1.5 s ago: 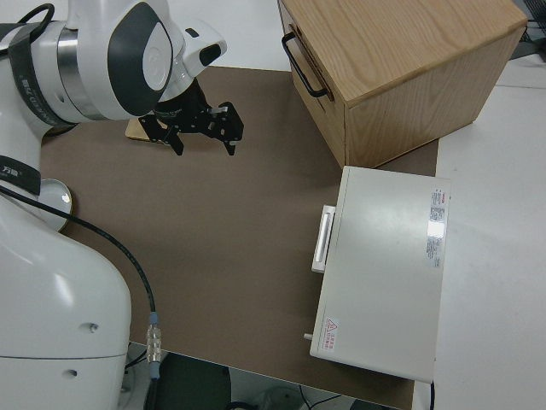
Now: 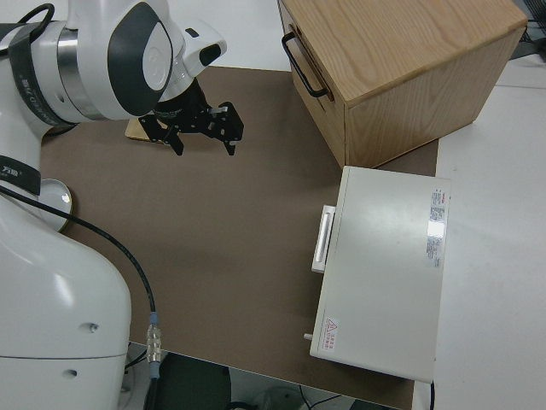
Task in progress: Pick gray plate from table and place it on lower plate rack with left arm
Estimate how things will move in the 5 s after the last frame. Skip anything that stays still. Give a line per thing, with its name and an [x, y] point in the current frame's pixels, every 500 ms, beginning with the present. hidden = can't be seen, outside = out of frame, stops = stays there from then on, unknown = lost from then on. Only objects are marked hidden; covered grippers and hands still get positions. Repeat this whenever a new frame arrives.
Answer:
gray plate: [43, 208] [43, 208] [43, 208] [42, 207] [41, 207] [39, 206] [34, 195] [29, 184] hidden hidden hidden

